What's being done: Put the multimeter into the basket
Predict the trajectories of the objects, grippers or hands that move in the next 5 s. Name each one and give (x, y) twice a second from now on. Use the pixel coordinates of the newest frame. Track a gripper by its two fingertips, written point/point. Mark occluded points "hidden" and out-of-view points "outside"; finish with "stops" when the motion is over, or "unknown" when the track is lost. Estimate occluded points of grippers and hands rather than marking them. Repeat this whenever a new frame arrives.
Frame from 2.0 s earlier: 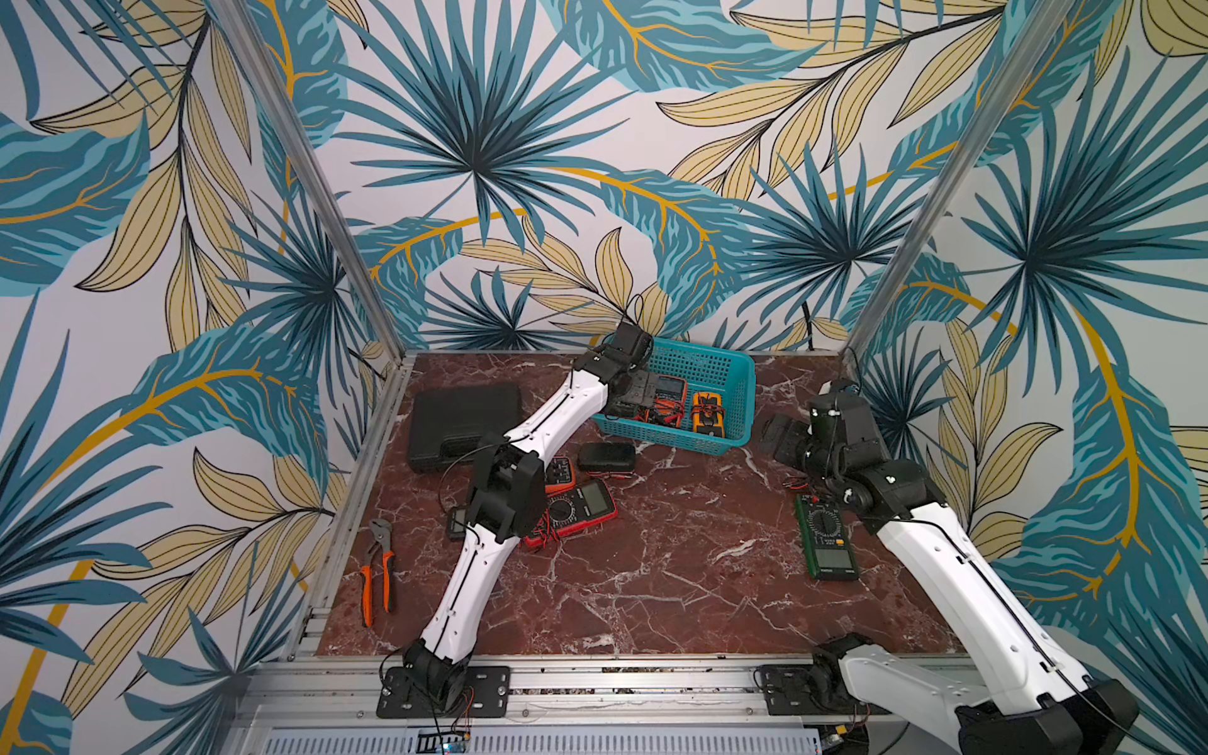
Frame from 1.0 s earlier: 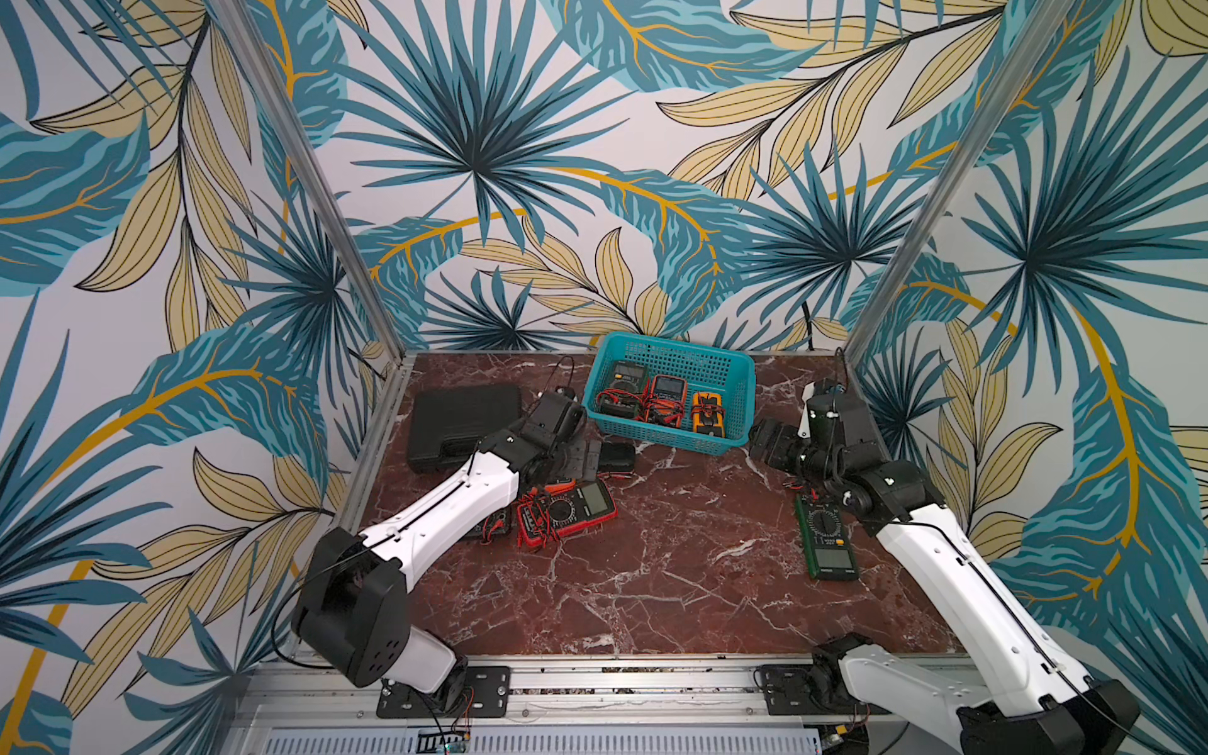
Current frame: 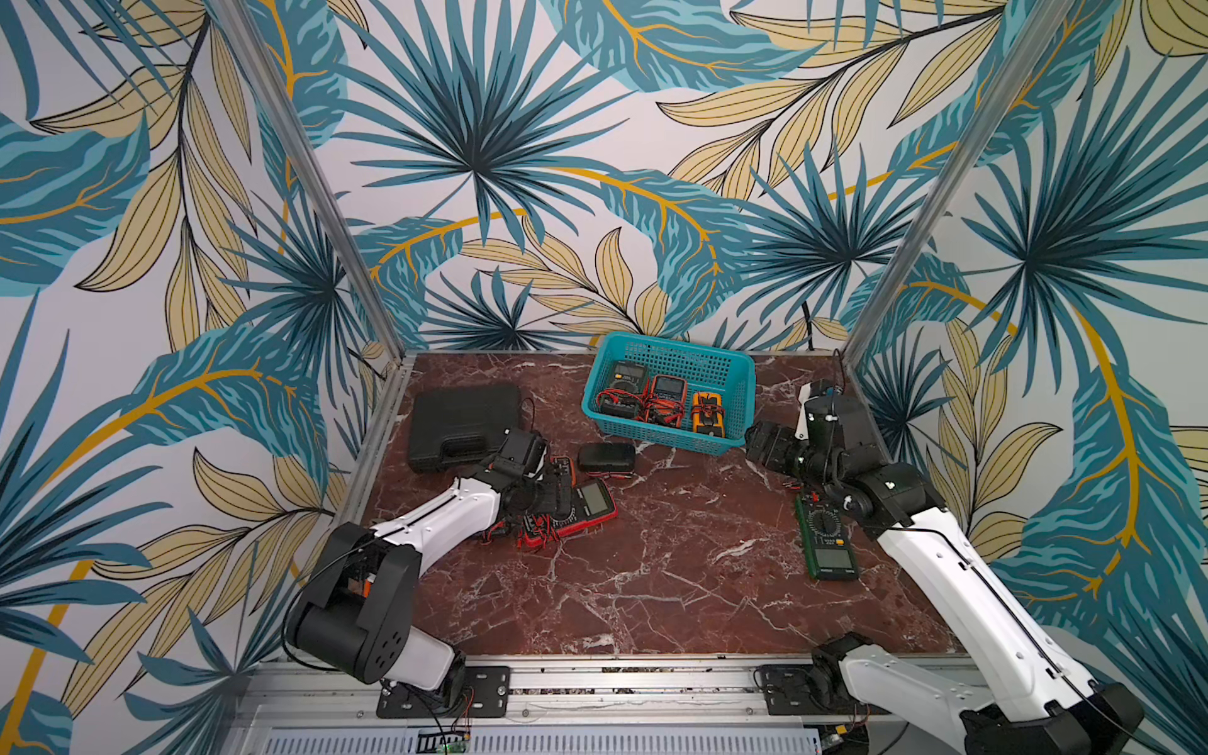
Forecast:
red multimeter: (566, 512) (586, 516) (590, 519) (589, 521) (590, 521) (592, 521) (608, 503) (654, 422) (671, 384) stops
left gripper: (555, 495)/(568, 519) (568, 508)/(592, 528) (573, 517)/(606, 533) (574, 523)/(615, 536) (574, 523)/(615, 536) (575, 522)/(617, 536) (590, 504)/(633, 518) (635, 428)/(673, 438) (652, 392)/(687, 401) (659, 390)/(693, 397) (657, 400)/(693, 408)

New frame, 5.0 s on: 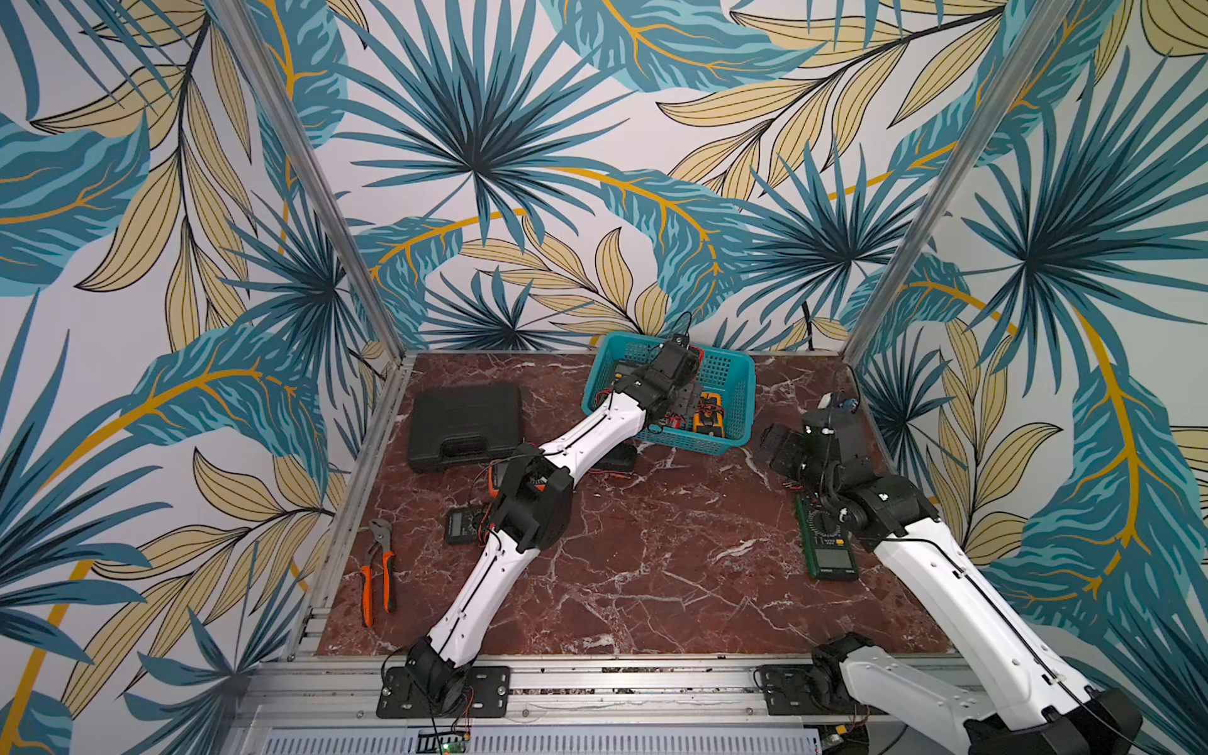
left gripper: (657, 400)/(693, 408) (657, 402)/(693, 410) (655, 406)/(693, 415) (654, 409)/(694, 418) (651, 406)/(691, 416) (651, 390)/(689, 396) (551, 426)/(586, 430) (464, 496)/(497, 505) (411, 514)/(443, 528) stops
right gripper: (770, 427)/(757, 459) (772, 427)/(759, 459) (771, 427)/(757, 459) (769, 427)/(756, 459) (766, 425)/(754, 458) (747, 419)/(741, 451) (664, 438)/(674, 467) (586, 463)/(606, 490) (515, 499)/(539, 524) (481, 511)/(498, 538) (474, 515)/(483, 545)

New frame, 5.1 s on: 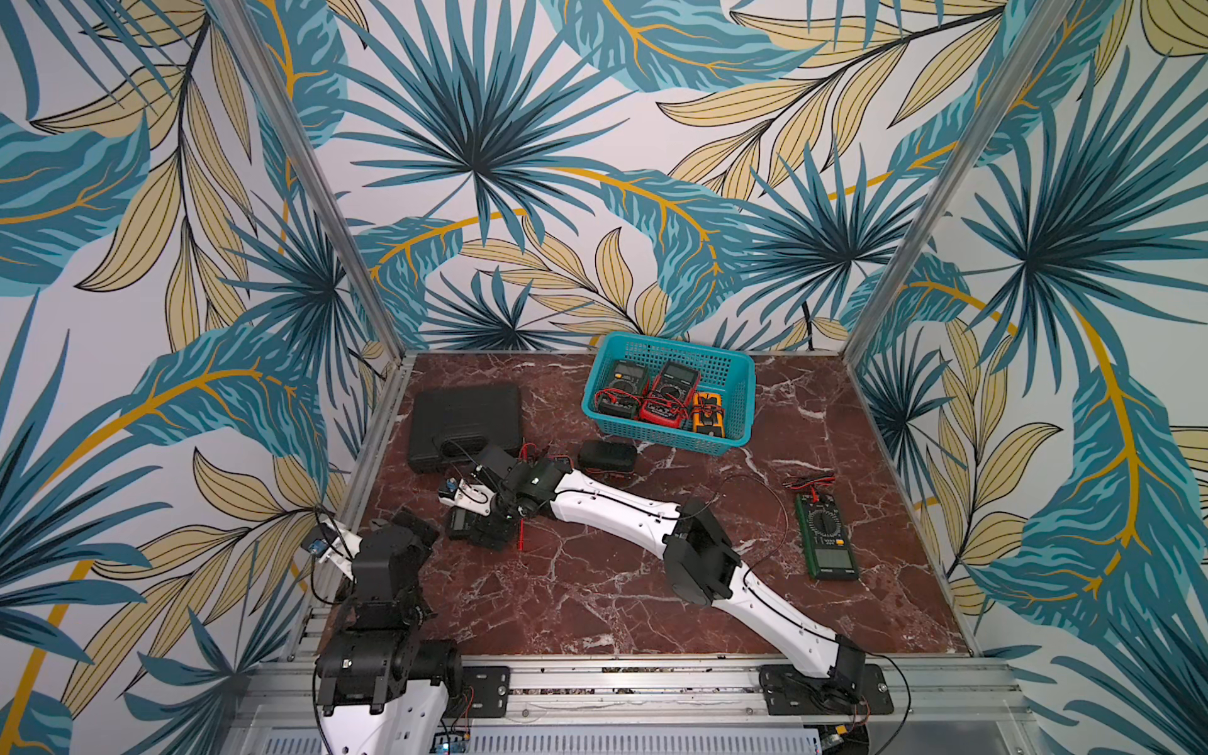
small dark green multimeter: (476, 525) (484, 530) (529, 538) (562, 544) (565, 540) (564, 540) (568, 538) (624, 451) (670, 377) (690, 391) (708, 408)
left gripper: (402, 513)/(436, 534) (404, 511)/(436, 534) (408, 507)/(440, 531) (411, 503)/(443, 528) (415, 499)/(445, 523) (417, 497)/(447, 521) (417, 495)/(447, 519) (423, 492)/(452, 516) (430, 488)/(458, 512) stops
right gripper: (474, 515)/(481, 545) (484, 518)/(488, 550) (532, 527)/(526, 559) (567, 533)/(555, 566) (572, 527)/(555, 556) (572, 527)/(555, 557) (575, 527)/(558, 555) (627, 437)/(610, 462) (670, 363)/(655, 384) (690, 378)/(674, 399) (710, 395)/(695, 416)

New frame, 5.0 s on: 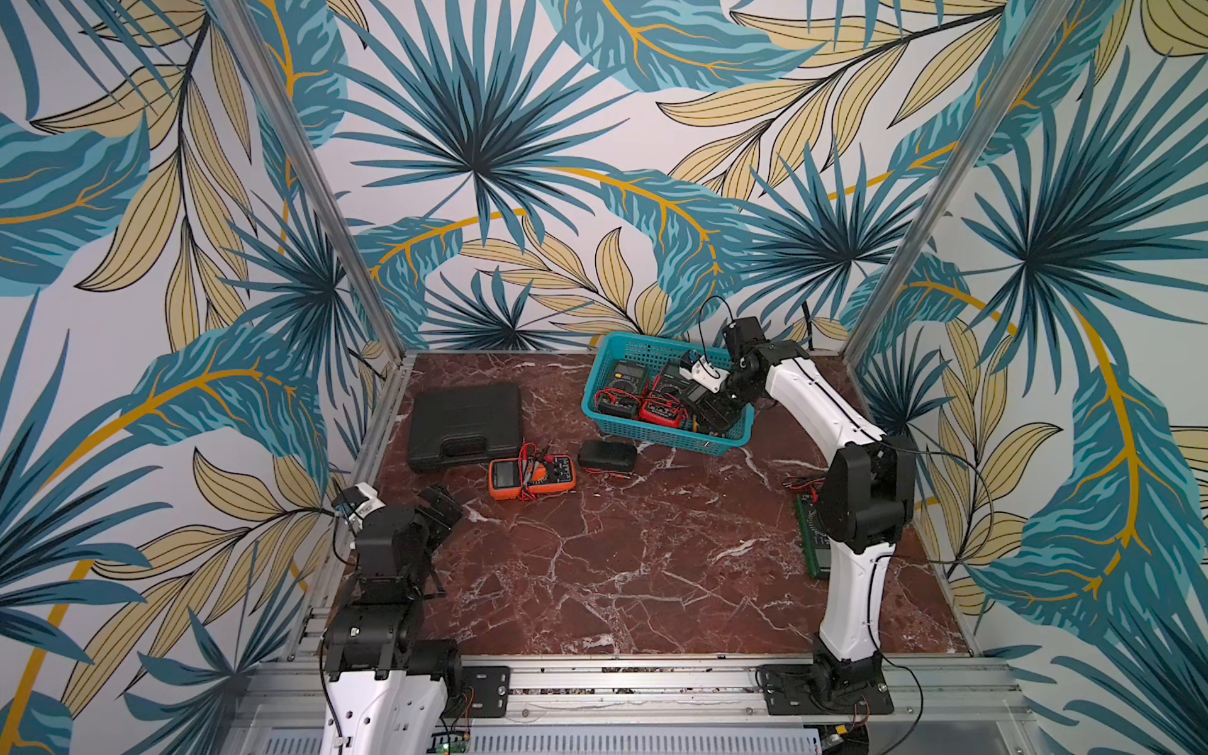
right gripper: (712, 396)/(697, 417) (714, 400)/(699, 423) (714, 399)/(697, 421) (713, 392)/(693, 413) (710, 385)/(690, 406) (703, 383)/(685, 406) (696, 382)/(680, 406) (670, 401)/(658, 428) (631, 433)/(625, 466) (607, 453)/(605, 488) (608, 450)/(606, 477)

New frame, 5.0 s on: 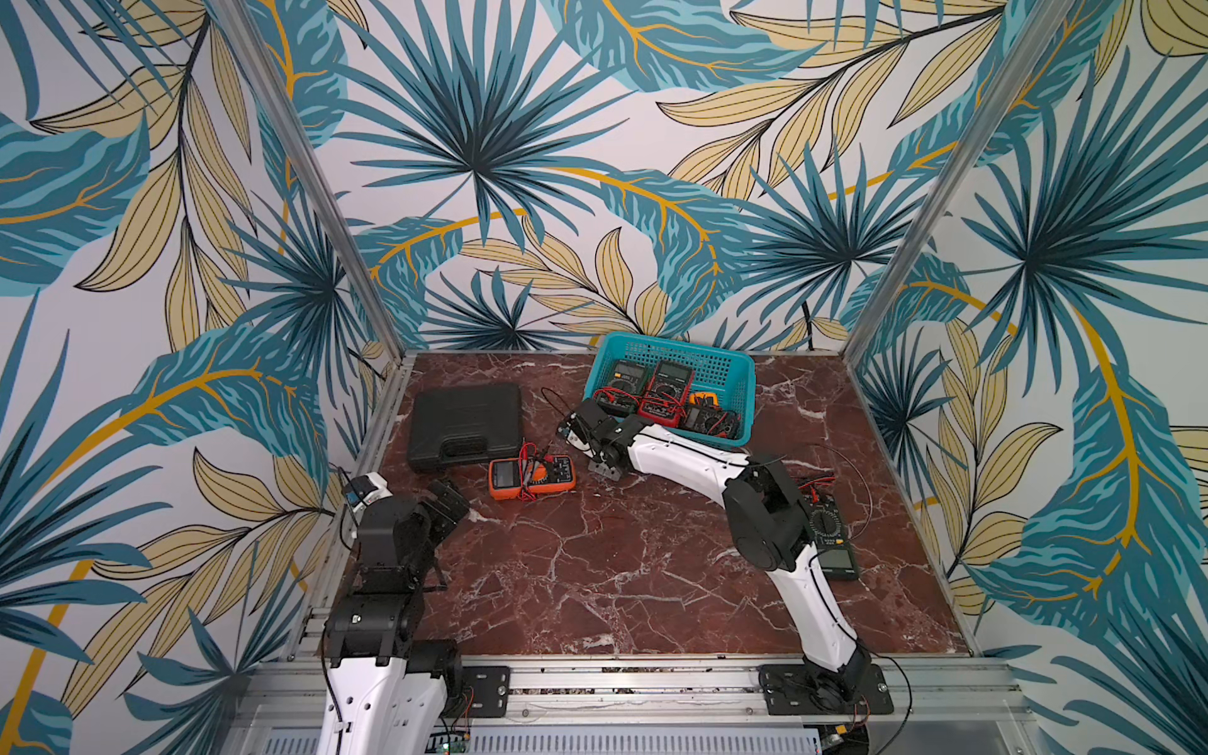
black multimeter with red leads: (606, 455) (621, 464) (614, 511) (617, 538) (621, 534) (615, 536) (615, 536) (615, 536) (613, 538) (623, 520) (653, 442)
right gripper: (608, 449)/(606, 476) (627, 457)/(617, 487) (608, 490)/(625, 522) (616, 511)/(635, 537) (624, 503)/(644, 528) (636, 489)/(645, 518) (607, 497)/(643, 511) (591, 527)/(636, 525) (595, 534)/(630, 523) (606, 526)/(637, 510) (647, 455)/(670, 438)

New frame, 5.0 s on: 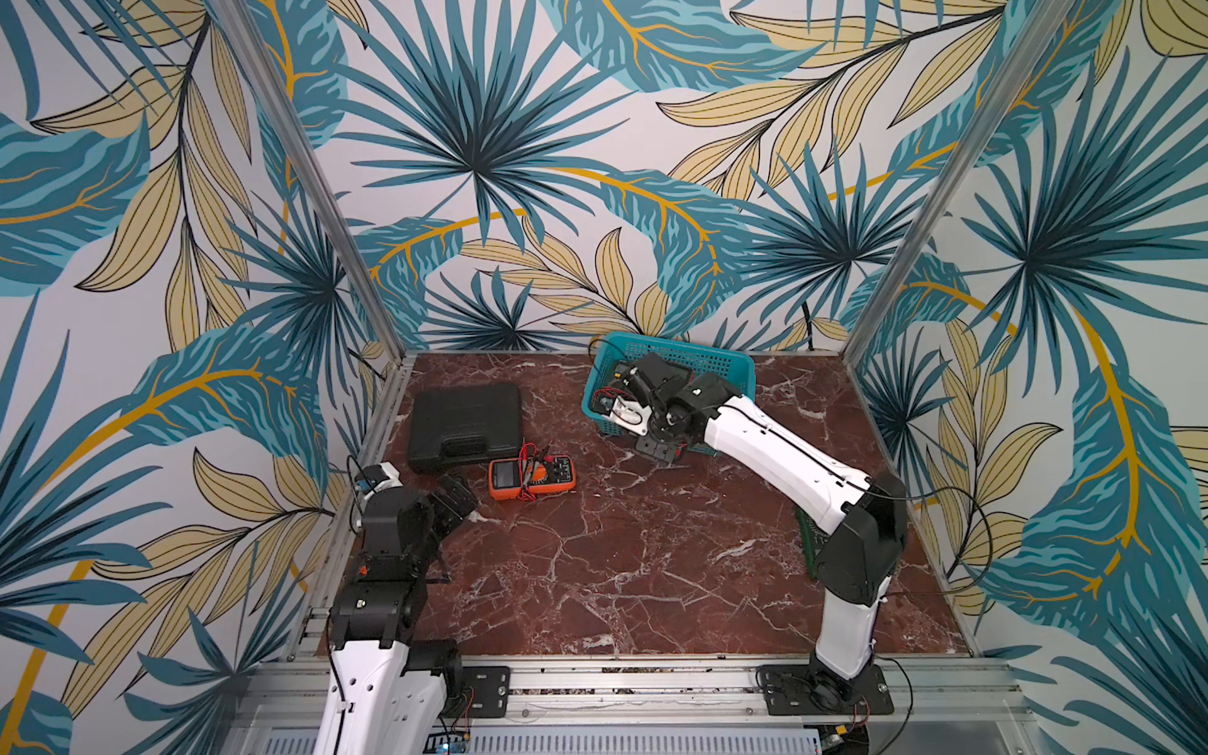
black multimeter with red leads: (653, 442) (677, 415) (694, 400) (712, 385) (715, 387) (715, 393) (715, 392) (714, 384) stops
left gripper: (453, 476)/(476, 504) (450, 476)/(473, 505) (446, 477)/(469, 505) (442, 478)/(466, 506) (442, 478)/(466, 506) (442, 478)/(466, 506) (442, 477)/(466, 506) (445, 476)/(470, 504) (457, 469)/(480, 499) (480, 457)/(499, 487) (511, 455)/(514, 488)
right gripper: (647, 455)/(670, 438) (670, 426)/(694, 416) (685, 408)/(710, 406) (700, 391)/(727, 396) (702, 393)/(729, 399) (702, 398)/(729, 404) (700, 397)/(728, 404) (692, 385)/(725, 397) (688, 375)/(723, 387) (687, 380)/(708, 400) (690, 389)/(704, 420)

